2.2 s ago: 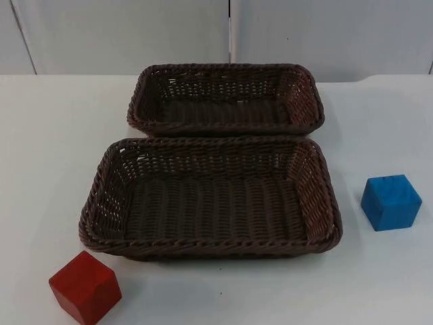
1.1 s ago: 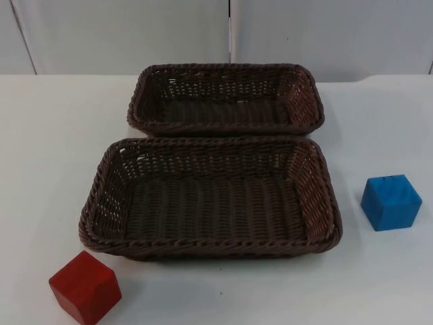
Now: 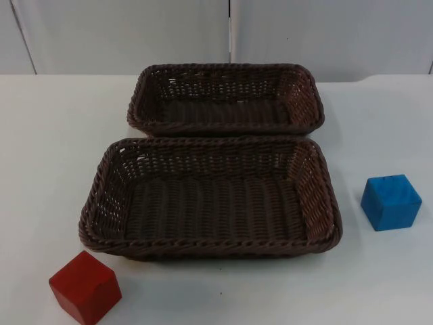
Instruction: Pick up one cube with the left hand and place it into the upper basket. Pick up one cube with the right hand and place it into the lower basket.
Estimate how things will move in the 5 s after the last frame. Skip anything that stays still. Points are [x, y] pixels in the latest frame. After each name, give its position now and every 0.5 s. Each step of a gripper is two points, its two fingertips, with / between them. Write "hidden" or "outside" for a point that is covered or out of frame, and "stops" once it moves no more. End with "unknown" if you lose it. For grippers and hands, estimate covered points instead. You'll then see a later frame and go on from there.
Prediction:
red cube: [85, 288] [85, 288] [85, 288] [85, 288] [85, 288] [85, 288] [85, 288] [77, 301] [66, 317] [70, 215] [67, 160]
robot's left gripper: outside outside/[7, 197] outside/[49, 214] [15, 235]/[79, 268] [39, 234]/[99, 264] [44, 268]/[102, 297] [54, 284]/[110, 312] [67, 295]/[99, 309] outside [57, 213]/[94, 223] [38, 149]/[78, 159]

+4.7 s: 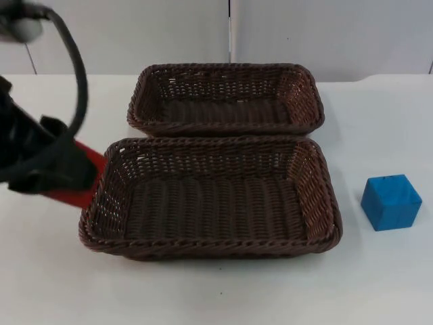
red cube: [71, 172] [65, 152] [70, 117] [93, 86] [141, 59] [182, 55] [202, 77] [202, 99] [205, 100] [207, 99] [209, 99]
robot's left gripper: [45, 171]/[84, 181] [38, 149]/[78, 159] [42, 135]/[83, 142] [67, 62]/[108, 64] [130, 48]/[164, 50] [177, 48]/[206, 50] [198, 75]/[223, 79] [196, 99]/[220, 103] [196, 98]/[220, 102] [193, 95]/[227, 100] [191, 3]/[230, 7]

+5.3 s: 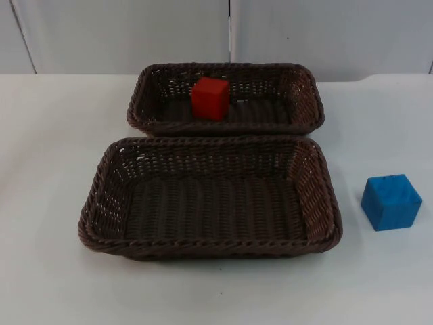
robot's left gripper: outside outside [159, 5]/[202, 11] outside outside outside outside outside outside stops

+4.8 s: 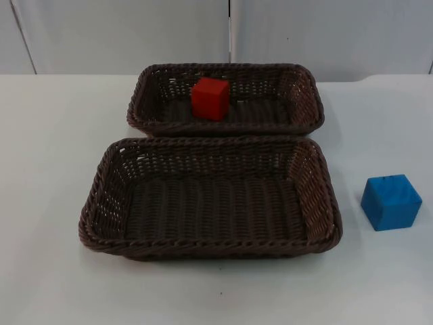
blue cube: [391, 202] [391, 202] [391, 202] [391, 202] [391, 202] [391, 202] [397, 185] [412, 140] [431, 70] [430, 53] [411, 67]
robot's right gripper: outside outside outside [412, 131]/outside [374, 170]/[432, 162] [363, 213]/[418, 205] [369, 209]/[406, 204] [383, 170]/[414, 166] [429, 68]/outside outside [397, 61]/outside

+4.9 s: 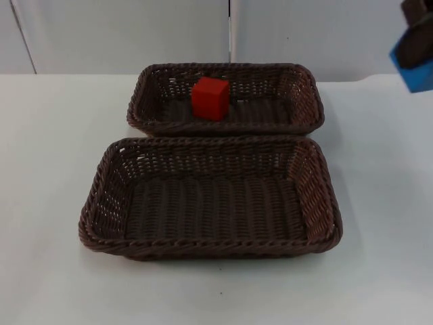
blue cube: [422, 58] [366, 103] [309, 149] [257, 181] [220, 189] [218, 192] [217, 195] stops
robot's right gripper: [412, 59]/outside [306, 117]/[339, 105] [269, 173]/[300, 158] [231, 183]/[260, 169] [195, 194]/[223, 181] [194, 207]/[226, 191] [191, 138]/[234, 122] [205, 46]/[254, 32] [240, 8]/outside [310, 8]/outside outside

